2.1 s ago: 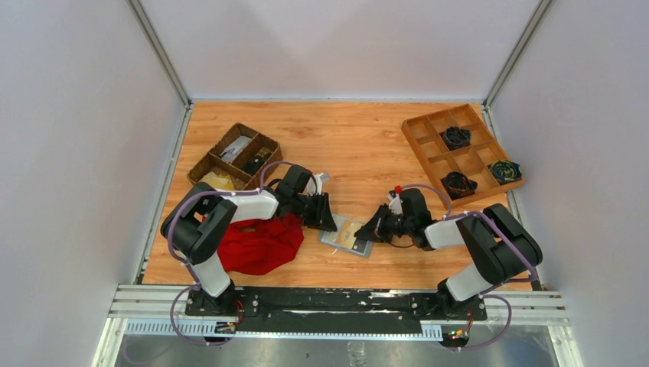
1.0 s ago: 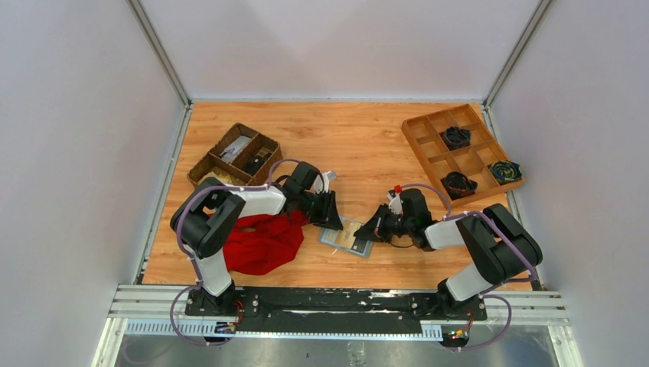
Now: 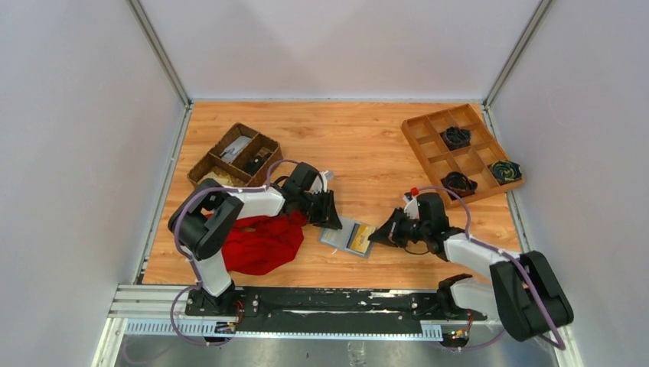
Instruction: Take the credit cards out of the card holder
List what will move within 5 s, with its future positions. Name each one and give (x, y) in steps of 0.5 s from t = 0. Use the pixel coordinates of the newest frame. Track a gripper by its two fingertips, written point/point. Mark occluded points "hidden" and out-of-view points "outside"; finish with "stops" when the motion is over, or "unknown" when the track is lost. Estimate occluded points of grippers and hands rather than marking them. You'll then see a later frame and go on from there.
gold credit card: (362, 238) (360, 221) (353, 209) (349, 205) (343, 199) (307, 178) (247, 167) (225, 187) (224, 187) (222, 187) hidden
robot's left gripper: (337, 227)/(342, 226) (339, 209)/(344, 209) (338, 211)/(346, 211) (344, 209)/(348, 209) (346, 206)/(346, 206) (312, 175)/(312, 175) (239, 166)/(239, 166) (227, 187)/(227, 187) (225, 188)/(227, 185) (209, 185)/(213, 182) (297, 188)/(301, 188)
robot's right gripper: (369, 238)/(369, 238) (369, 222)/(369, 222) (360, 209)/(360, 209) (355, 205)/(355, 205) (353, 207)/(353, 207) (354, 206)/(362, 210) (354, 208)/(364, 212) (355, 205)/(365, 208) (354, 205)/(365, 209) (355, 205)/(365, 209) (360, 222)/(371, 228)

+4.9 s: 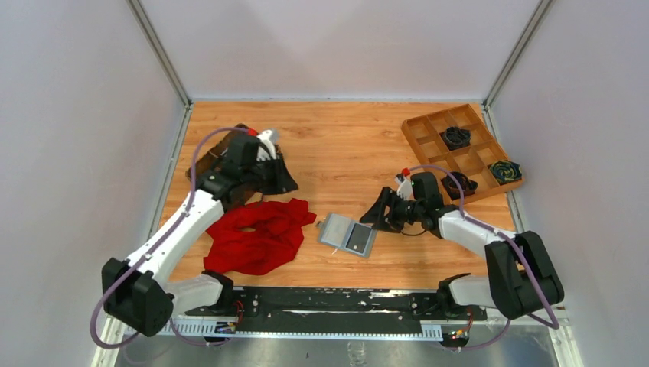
robot's left gripper: (293, 186)/(298, 186) (336, 212)/(340, 212) (338, 219)/(344, 219) (338, 227)/(344, 226) (338, 228)/(344, 227) (340, 231)/(346, 230) (354, 228)/(360, 227) stops
robot's right gripper: (360, 220)/(371, 226) (361, 228)/(371, 236) (361, 228)/(370, 236) (358, 227)/(367, 236) (356, 226)/(364, 235) (367, 217)/(376, 225) (377, 215)/(385, 223) (366, 219)/(374, 226) stops

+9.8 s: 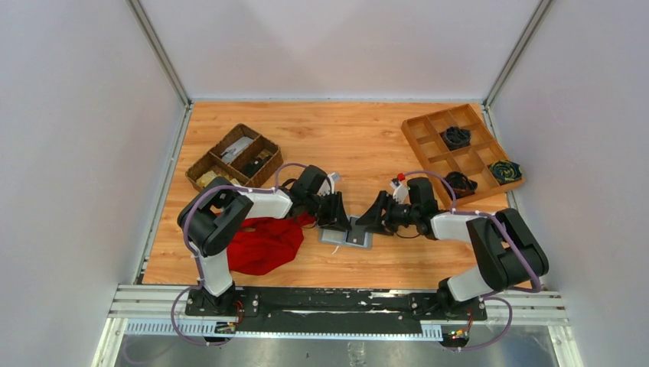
black credit card: (356, 231) (356, 231) (356, 231) (355, 231) (354, 231) (351, 230) (348, 230) (347, 230) (346, 229) (342, 228) (340, 227)
robot's left gripper: (346, 229)/(352, 228) (346, 229)/(352, 228) (346, 229)/(351, 228) (346, 229)/(351, 228) (346, 229)/(351, 228) (345, 228)/(350, 227) (340, 228)/(345, 227) (339, 230)/(341, 229) (340, 229)/(340, 229) (333, 227)/(333, 227) (332, 228)/(337, 226)

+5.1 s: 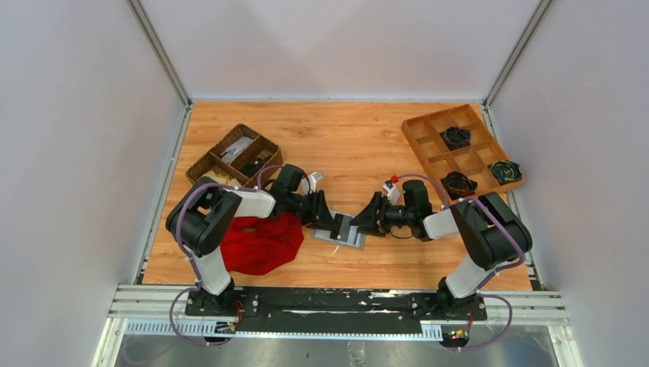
black credit card: (341, 227) (343, 228) (345, 229) (340, 227) (329, 222) (329, 212) (315, 192) (300, 171) (273, 149) (243, 143) (250, 153)
robot's left gripper: (333, 228)/(337, 227) (334, 229)/(341, 227) (337, 230)/(341, 229) (337, 230)/(337, 230) (322, 223)/(322, 223) (323, 214)/(323, 214) (323, 206)/(323, 206) (296, 174)/(296, 174) (268, 152)/(268, 152) (240, 147)/(240, 147) (249, 157)/(249, 157)
robot's right gripper: (350, 223)/(356, 230) (350, 224)/(356, 230) (350, 224)/(356, 230) (350, 224)/(356, 230) (350, 224)/(356, 230) (350, 224)/(356, 230) (350, 223)/(357, 230) (358, 208)/(370, 214) (362, 212)/(375, 218) stops

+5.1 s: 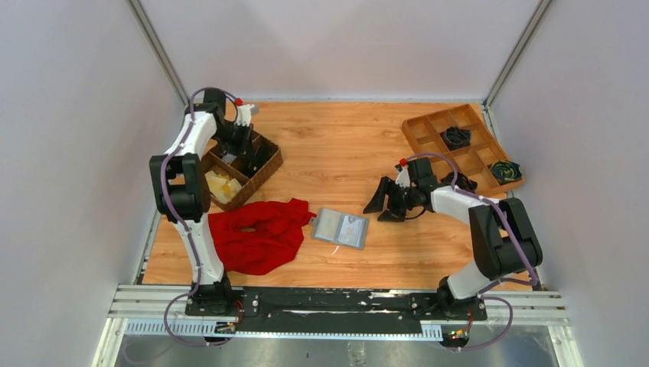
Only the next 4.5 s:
robot's left gripper: (256, 160)/(256, 160) (260, 165)/(260, 165) (258, 159)/(258, 159) (258, 160)/(258, 160) (251, 159)/(256, 160) (268, 146)/(275, 147) (316, 215)/(322, 215) (327, 214)/(334, 214) (327, 219)/(333, 219) (330, 219)/(336, 219)
robot's right gripper: (364, 211)/(377, 218) (362, 211)/(375, 218) (362, 211)/(374, 218) (360, 203)/(372, 211) (360, 202)/(371, 209) (363, 209)/(375, 216) (358, 220)/(369, 227) (348, 221)/(359, 227) stops

